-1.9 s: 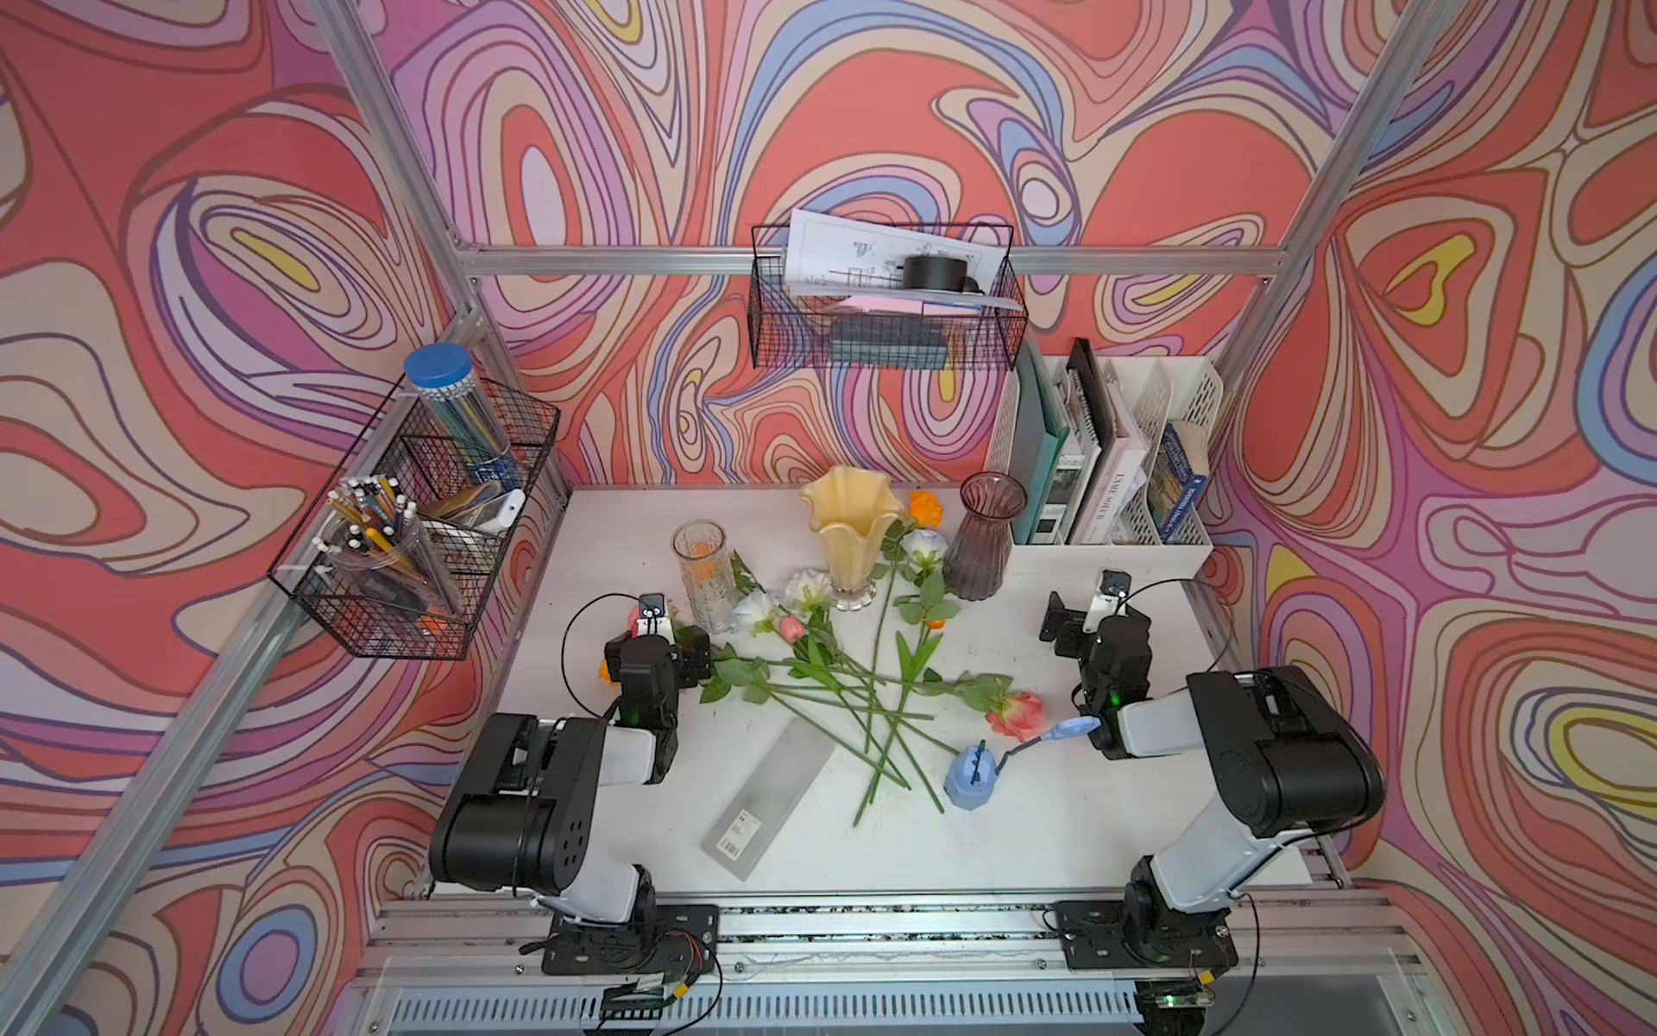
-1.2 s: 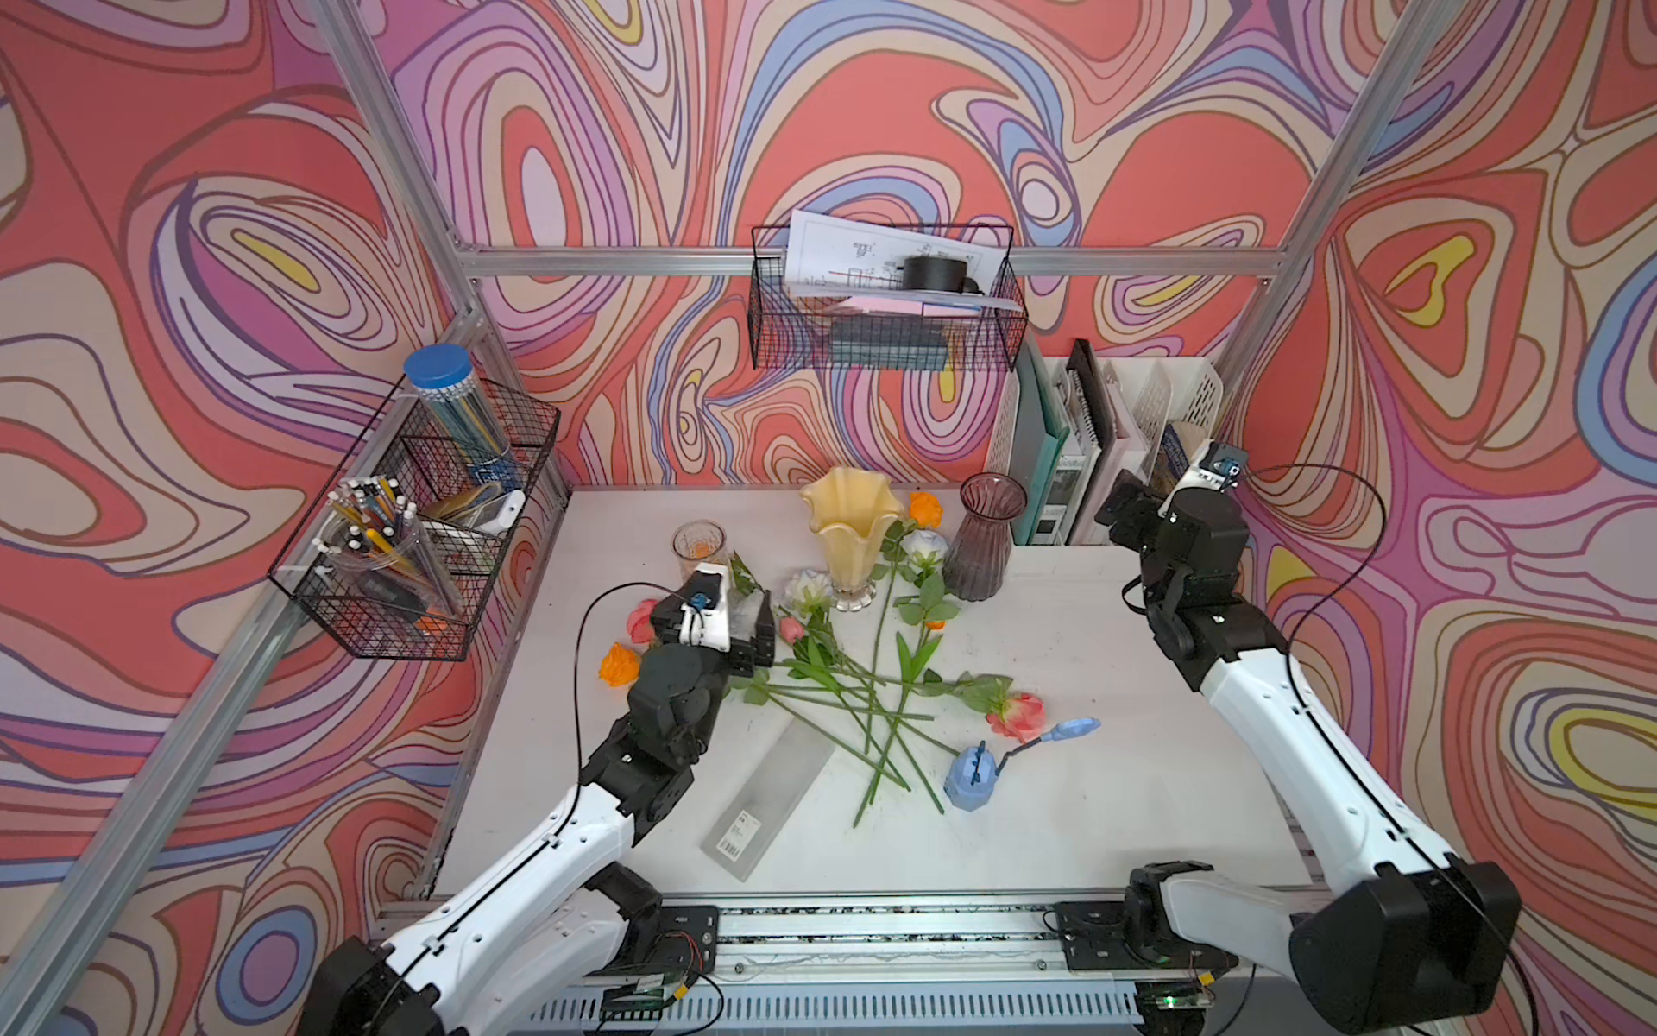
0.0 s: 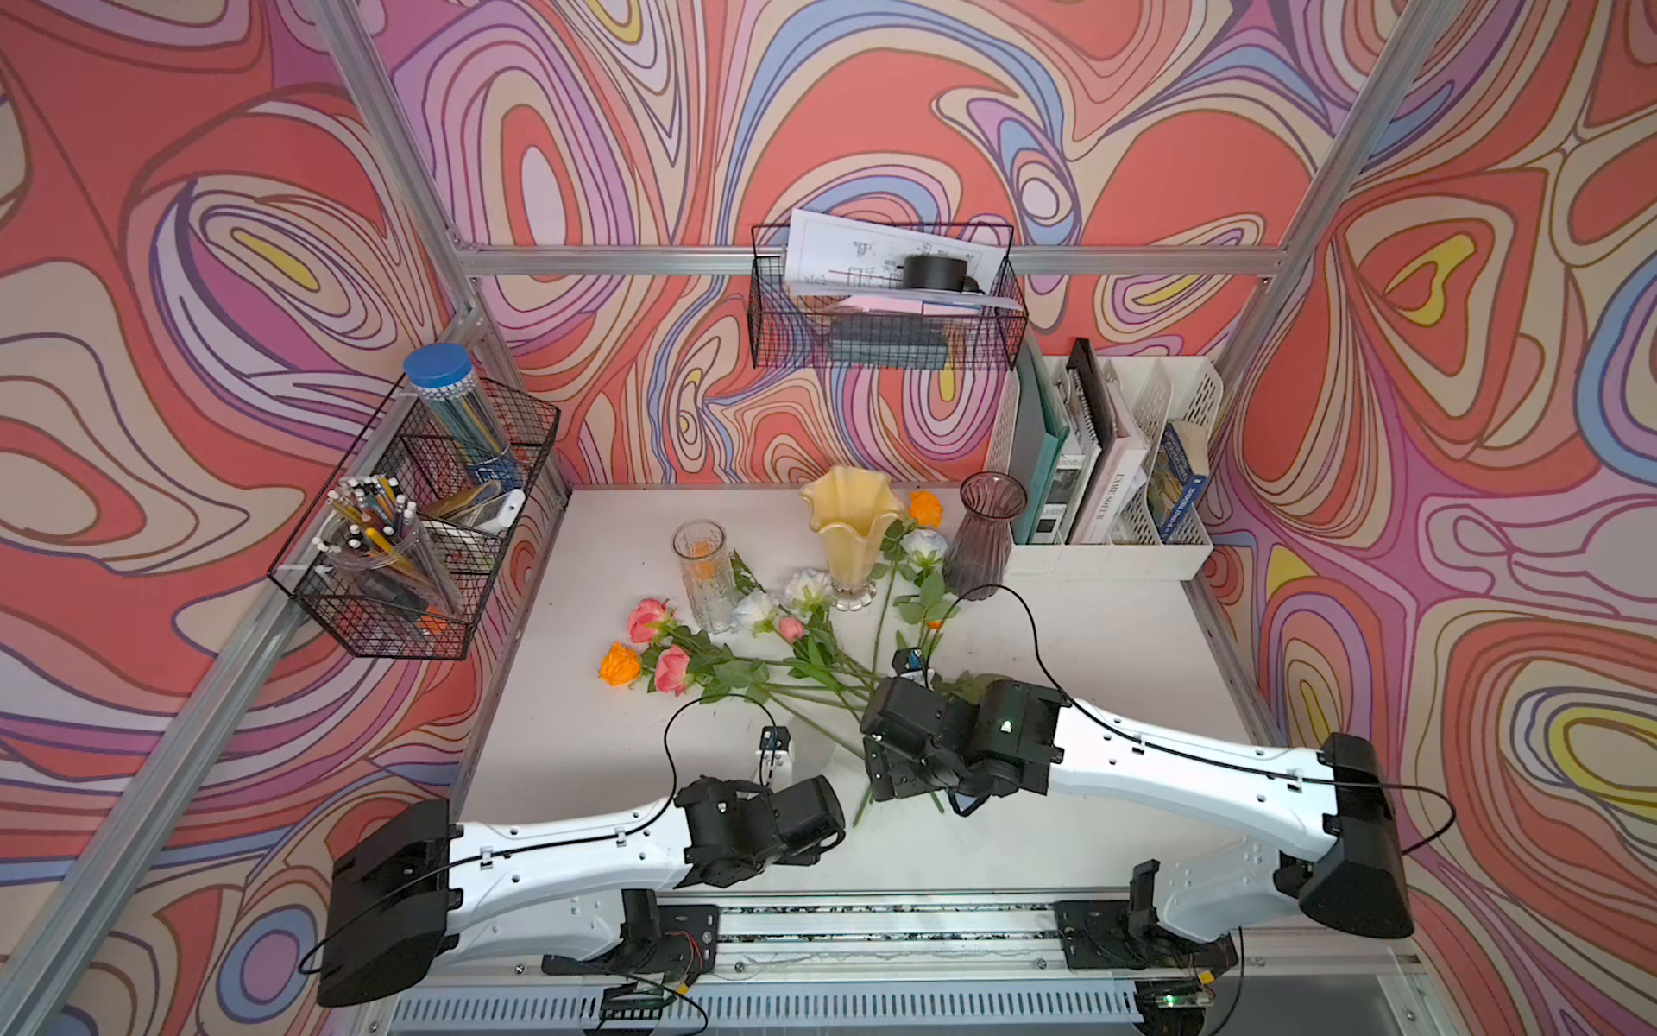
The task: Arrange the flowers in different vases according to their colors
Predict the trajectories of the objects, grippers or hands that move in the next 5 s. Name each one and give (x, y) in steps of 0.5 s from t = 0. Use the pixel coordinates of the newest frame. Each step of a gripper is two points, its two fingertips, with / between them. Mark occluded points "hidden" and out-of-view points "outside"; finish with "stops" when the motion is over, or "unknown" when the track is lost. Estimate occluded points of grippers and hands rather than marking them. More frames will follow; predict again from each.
flat grey case: (769, 798) (769, 798) (782, 808) (779, 811) (779, 811) (735, 787) (704, 761) (684, 749) stops
robot's left gripper: (769, 821)/(814, 822) (745, 789)/(793, 777) (746, 792)/(795, 780) (782, 788)/(829, 788) (822, 828)/(847, 831) (738, 801)/(766, 793) (693, 801)/(719, 781) (648, 812)/(679, 780) (713, 775)/(723, 763) (823, 691)/(825, 689) (811, 702)/(813, 700)
robot's right gripper: (873, 765)/(936, 751) (893, 808)/(967, 797) (930, 818)/(1006, 813) (932, 807)/(1007, 806) (930, 797)/(1003, 800) (935, 791)/(1008, 793) (930, 785)/(1002, 788) stops

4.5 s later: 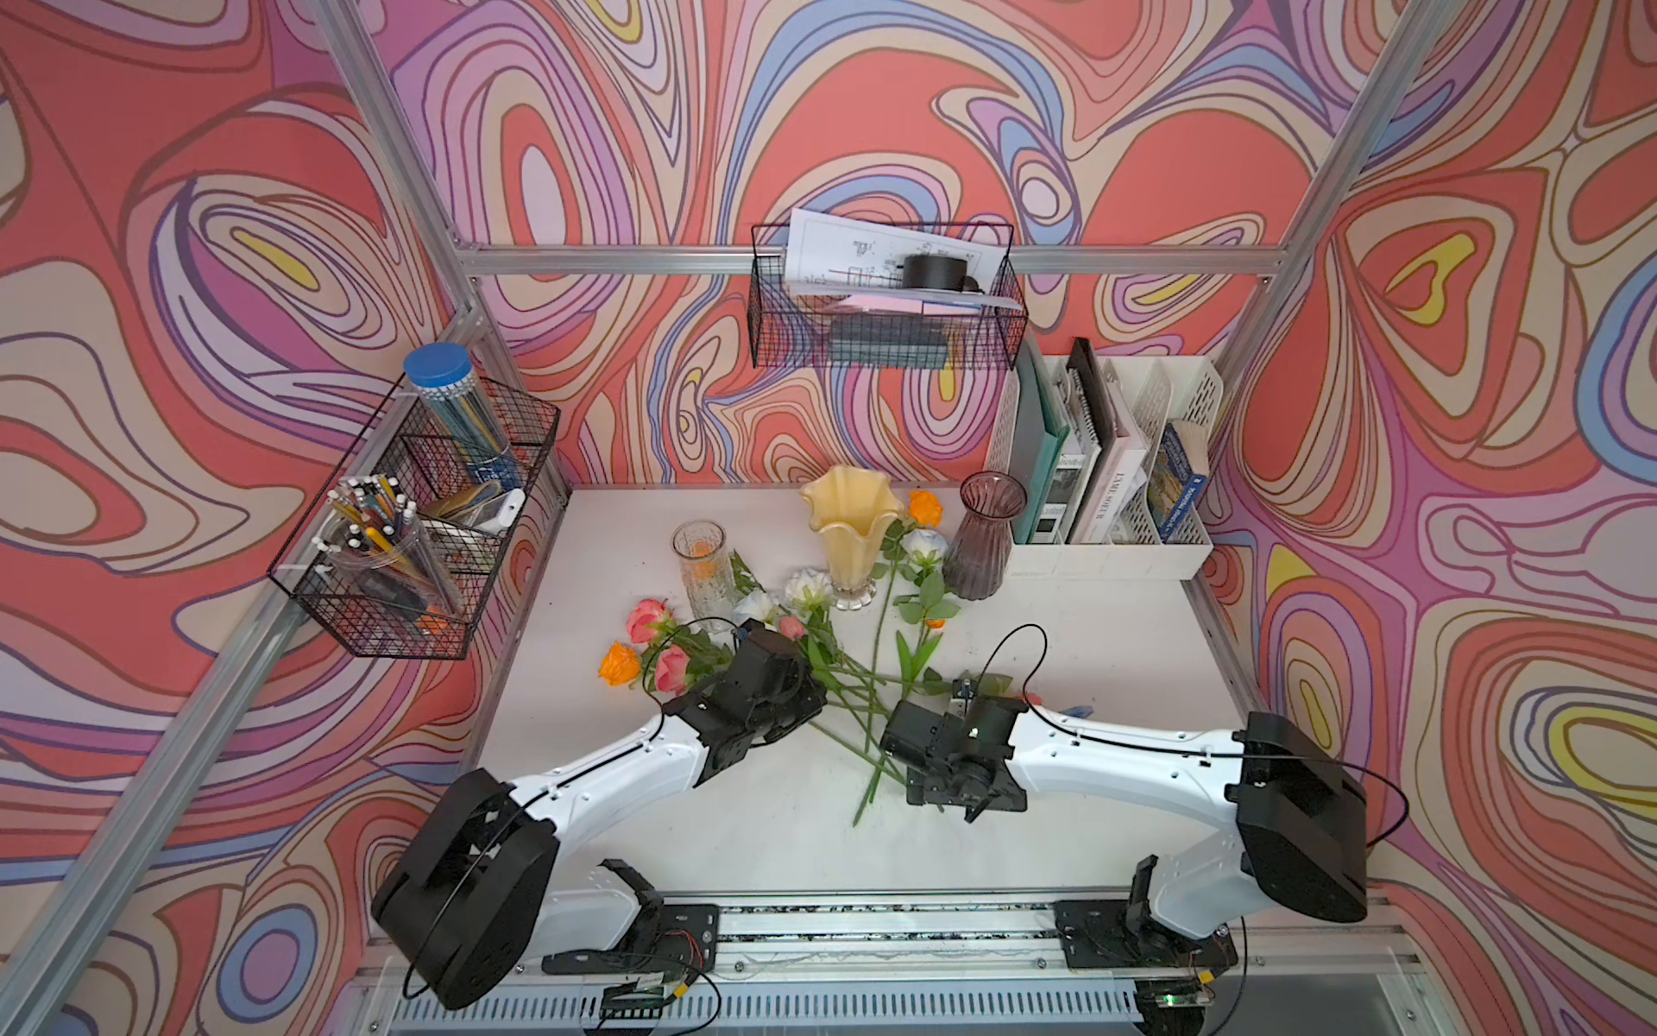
flat grey case: (684, 741) (678, 744) (667, 746) (629, 754) (621, 761) stops
small blue desk lamp: (994, 756) (994, 756) (994, 756) (994, 756) (994, 756) (1007, 733) (1096, 681) (1149, 651) stops
robot's left gripper: (823, 691)/(825, 689) (811, 702)/(813, 700) (790, 729)/(792, 728) (715, 734)/(717, 732) (708, 728)/(719, 718) (720, 730)/(733, 720) (733, 728)/(752, 714) (736, 725)/(765, 707) (728, 735)/(762, 717) (722, 740)/(755, 722) (714, 750)/(748, 733)
robot's right gripper: (927, 781)/(998, 785) (925, 780)/(997, 783) (925, 779)/(997, 783) (928, 780)/(1000, 785) (932, 776)/(1000, 781) (964, 760)/(1004, 766) (1112, 673)/(1154, 694) (1098, 661)/(1135, 678) (1080, 660)/(1146, 691) (941, 682)/(1002, 677) (870, 670)/(896, 644)

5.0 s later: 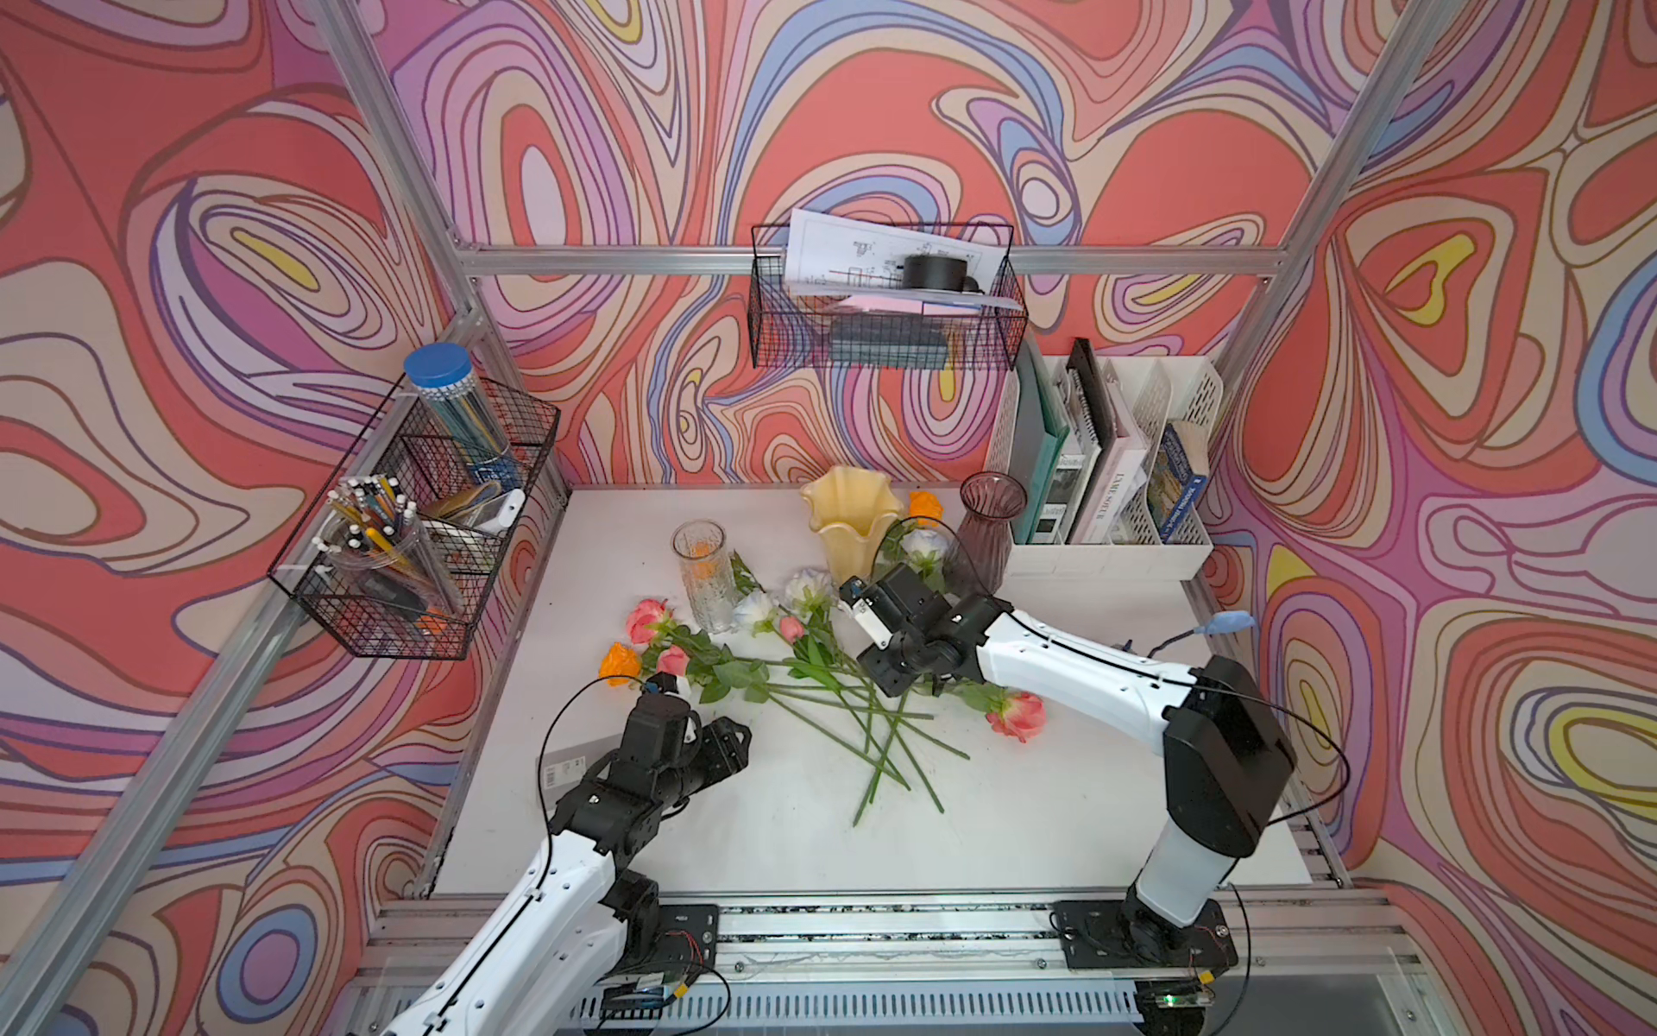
orange rose: (891, 596) (891, 596) (891, 596) (891, 596) (891, 596) (891, 596) (891, 596) (893, 596) (886, 593) (893, 578) (896, 528)
robot's right gripper: (870, 670)/(896, 644) (871, 680)/(891, 654) (862, 665)/(884, 641) (854, 666)/(878, 645) (874, 637)/(902, 625) (869, 633)/(897, 625) (873, 642)/(896, 639) (875, 639)/(888, 639) (881, 637)/(884, 637) (884, 617)/(887, 617) (885, 583)/(888, 583)

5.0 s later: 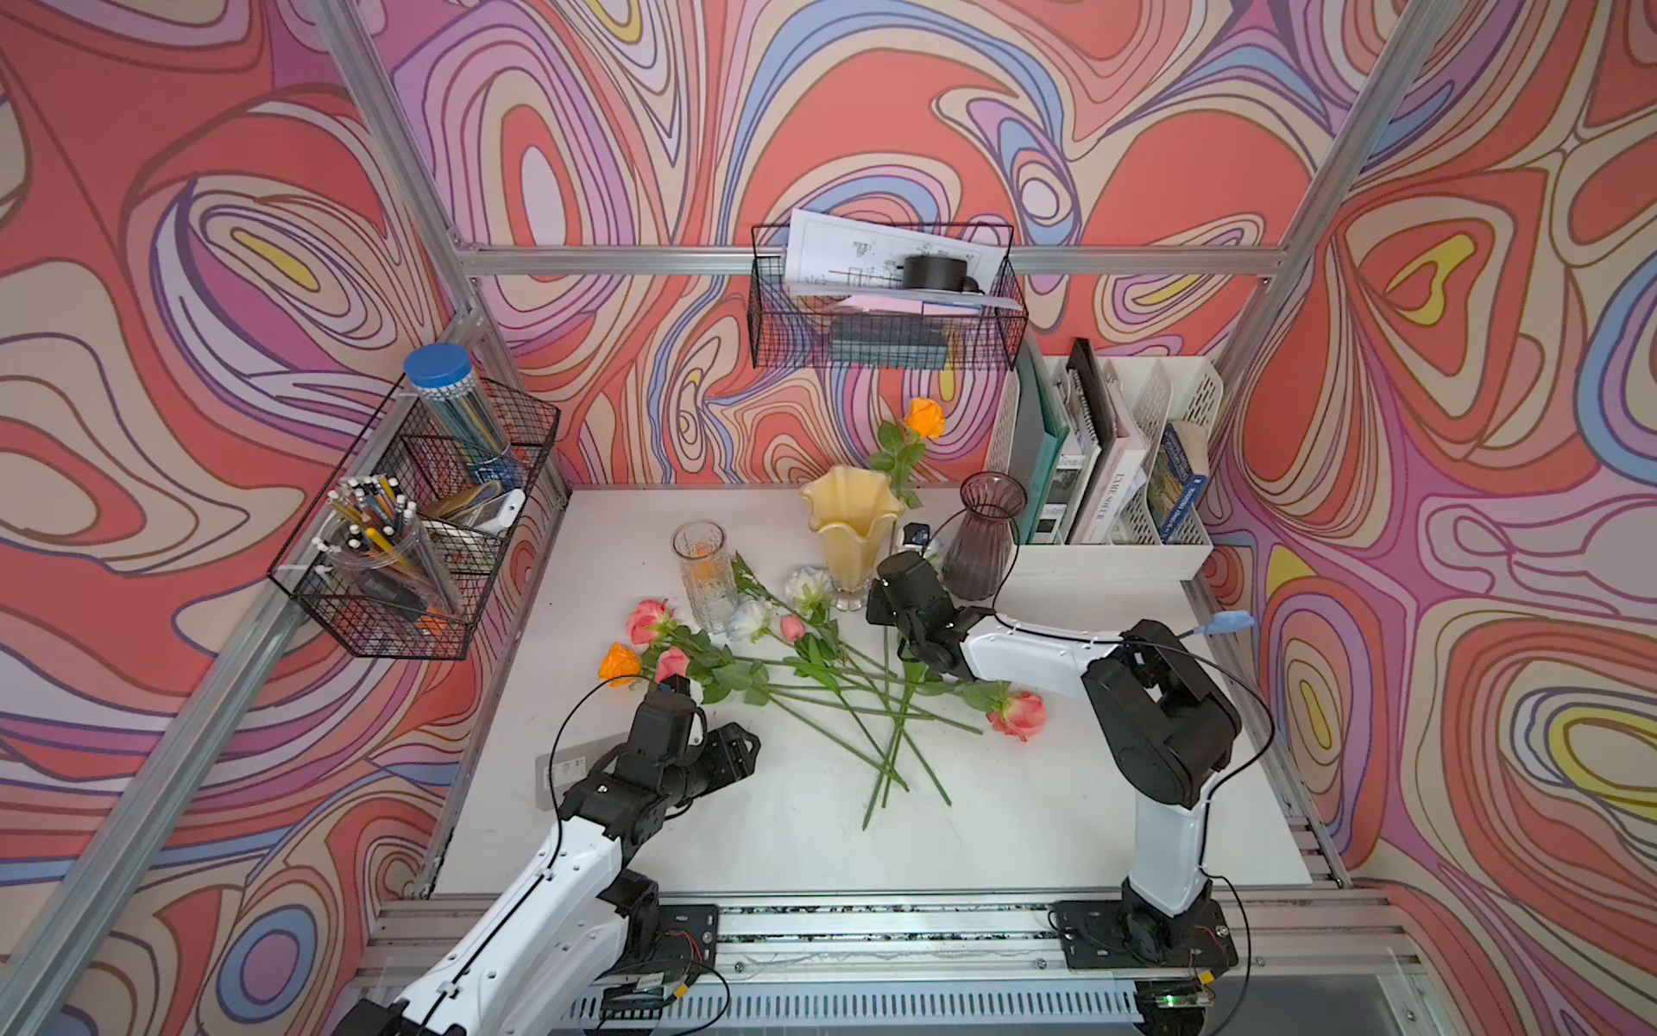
orange rose: (896, 528) (914, 506) (937, 500) (973, 485) (994, 457) (976, 426) (948, 440) (932, 449) (938, 440) (945, 430) (1083, 305)
pink rose: (945, 692) (945, 689) (945, 687) (949, 680) (942, 660) (921, 632) (925, 651) (929, 672) (933, 687) (937, 702) (939, 711)
robot's left gripper: (721, 759)/(757, 742) (723, 758)/(759, 743) (724, 758)/(760, 743) (725, 759)/(761, 744) (725, 759)/(761, 744) (726, 758)/(762, 743) (732, 758)/(767, 744) (780, 724)/(803, 712) (828, 697)/(856, 688) (813, 706)/(846, 698) (796, 734)/(830, 727)
robot's right gripper: (885, 583)/(888, 583) (897, 557)/(900, 558) (912, 552)/(915, 552) (939, 544)/(942, 545) (947, 518)/(951, 519) (941, 495)/(944, 496) (916, 536)/(919, 536) (910, 544)/(913, 544) (896, 555)/(900, 555) (919, 536)/(923, 536) (1009, 421)/(1014, 421)

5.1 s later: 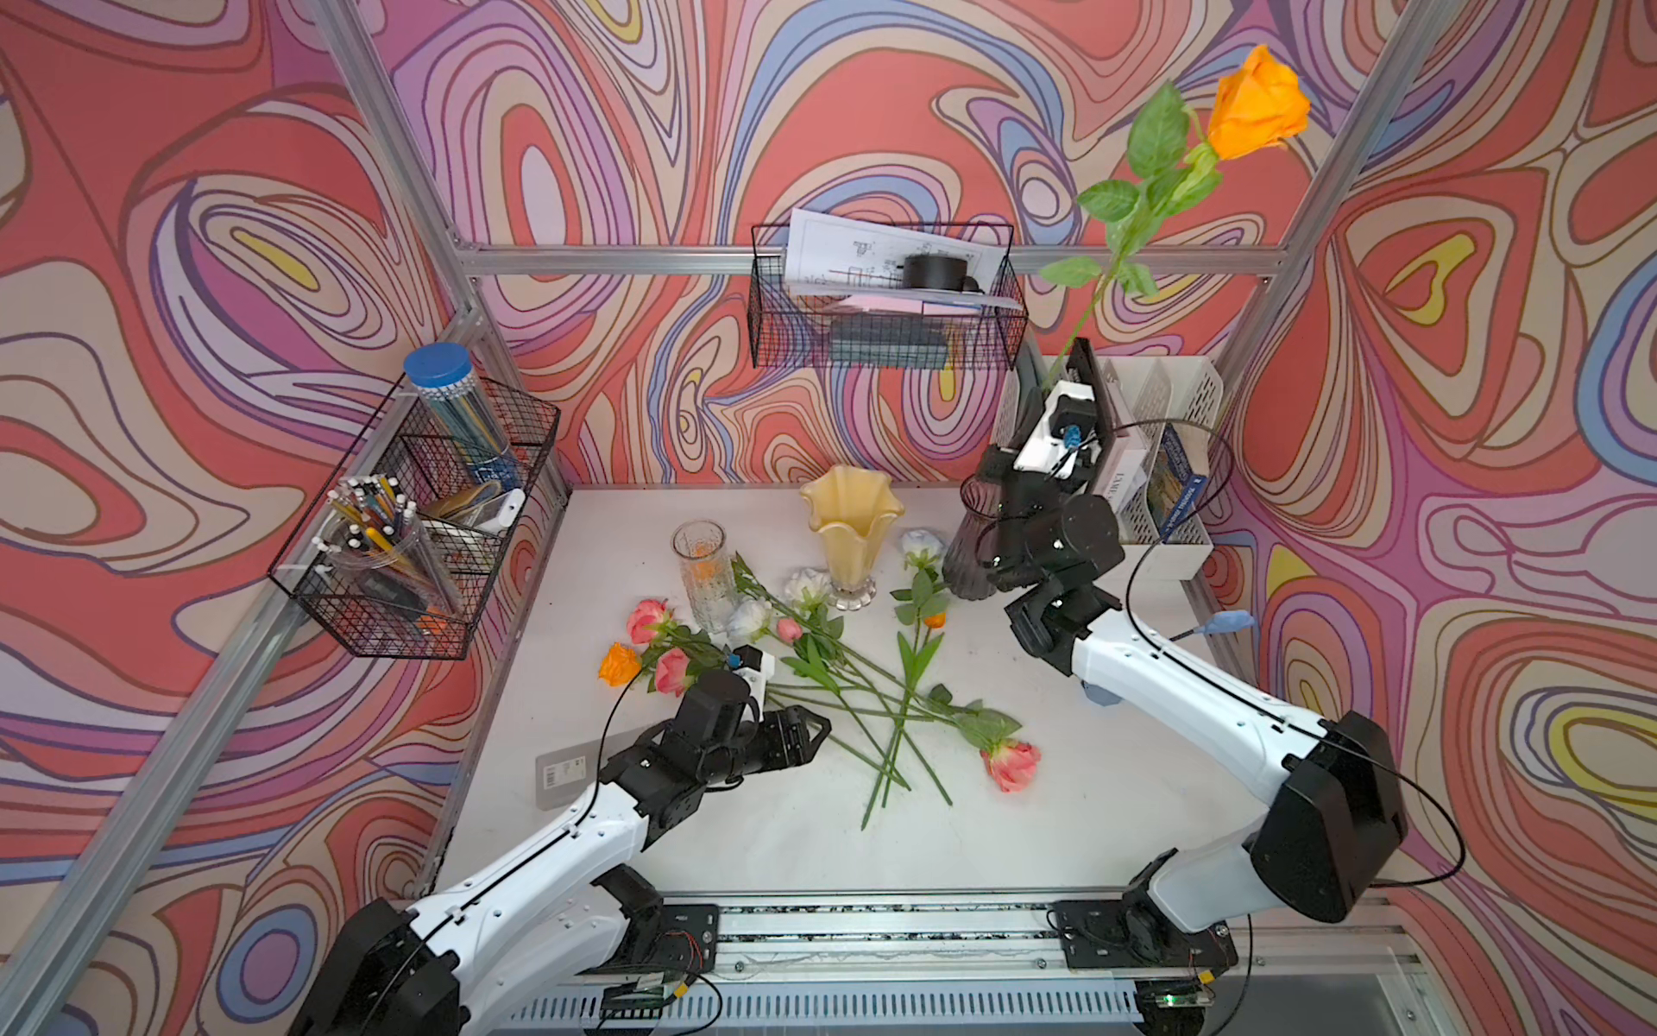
orange rose: (1111, 280) (1046, 301) (1024, 354) (1012, 414) stops
white rose: (909, 658) (909, 658) (909, 658) (909, 658) (909, 658) (909, 658) (909, 658) (909, 658) (914, 637) (929, 559) (969, 464)
pink rose: (940, 712) (940, 712) (940, 712) (940, 712) (940, 712) (940, 712) (940, 712) (940, 712) (935, 717) (911, 741) (905, 748)
robot's left gripper: (794, 733)/(828, 726) (780, 729)/(813, 720) (777, 734)/(810, 723) (776, 731)/(809, 721) (764, 737)/(797, 726) stops
robot's right gripper: (1034, 394)/(1038, 394) (1002, 398)/(1006, 398) (1008, 415)/(1021, 416) (1008, 405)/(1070, 415) (922, 539)/(962, 546) (888, 654)/(912, 660) (896, 656)/(916, 661) (903, 656)/(921, 660) (912, 645)/(915, 646) (929, 572)/(932, 573) (946, 515)/(949, 515)

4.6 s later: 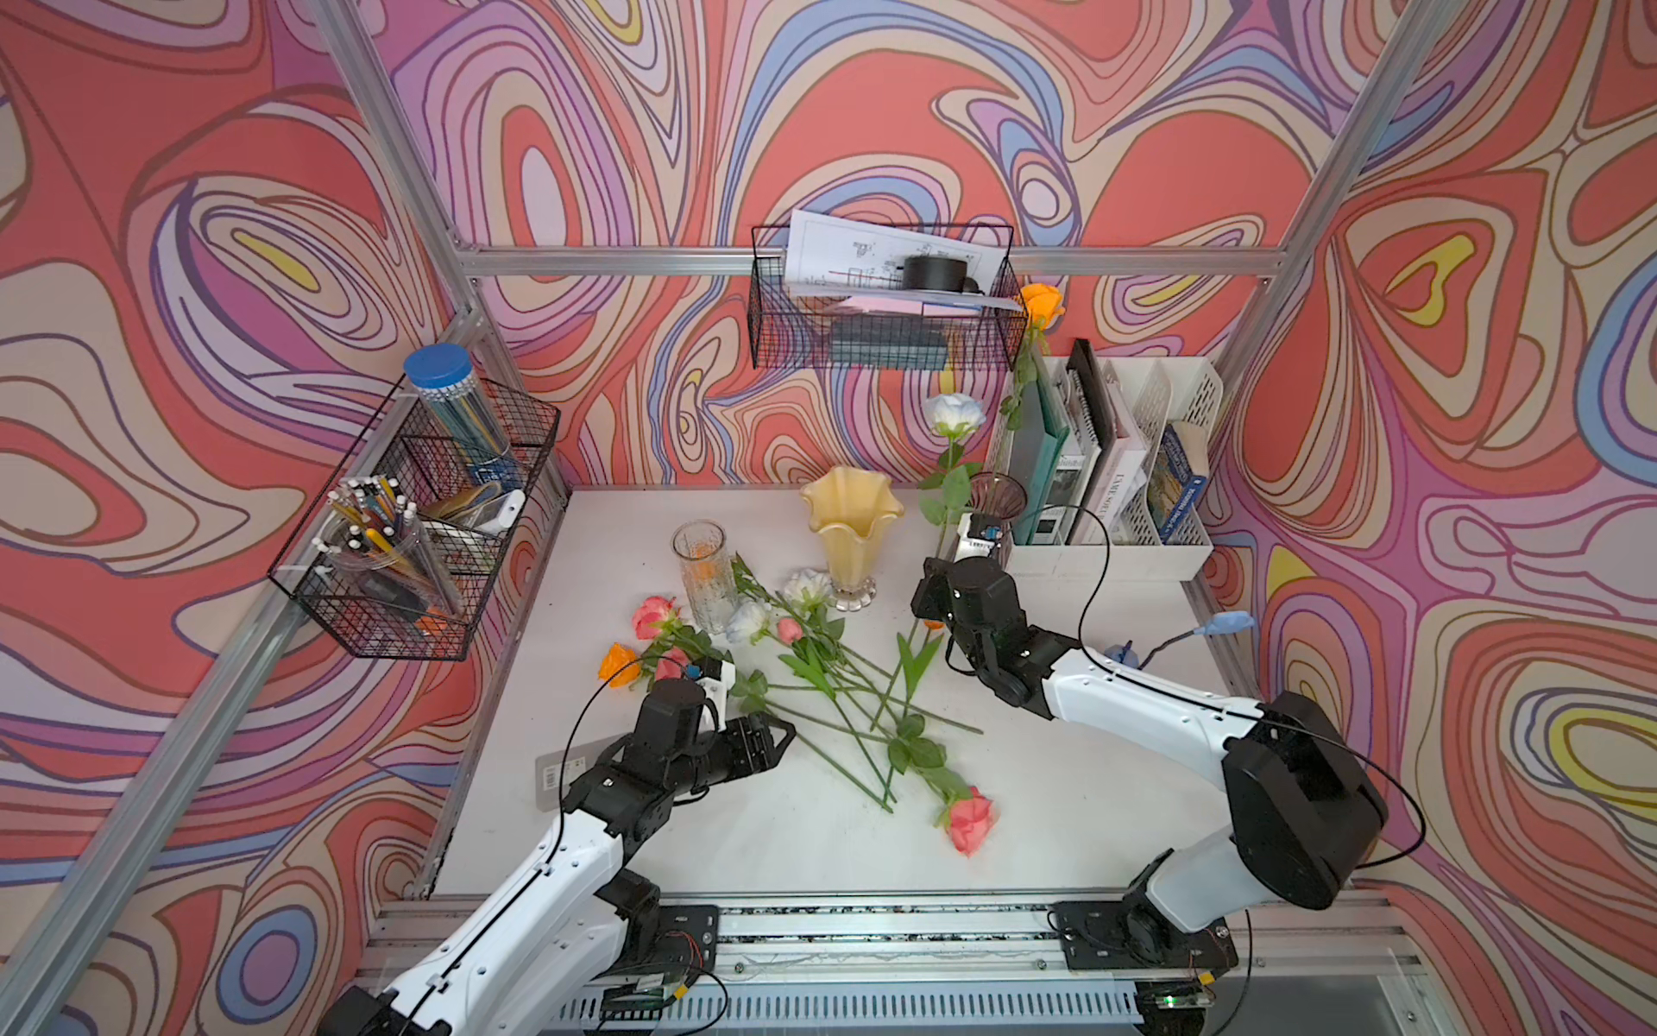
white rose: (932, 544) (978, 444) (1024, 344) (978, 278) (871, 387) (778, 445) (751, 447) stops
robot's right gripper: (930, 561)/(933, 562) (950, 506)/(954, 506) (989, 426)/(994, 426) (939, 331)/(943, 331) (862, 414)/(878, 412) (866, 428)/(921, 419) (853, 559)/(884, 537) (851, 646)/(868, 633) (858, 675)/(869, 665) stops

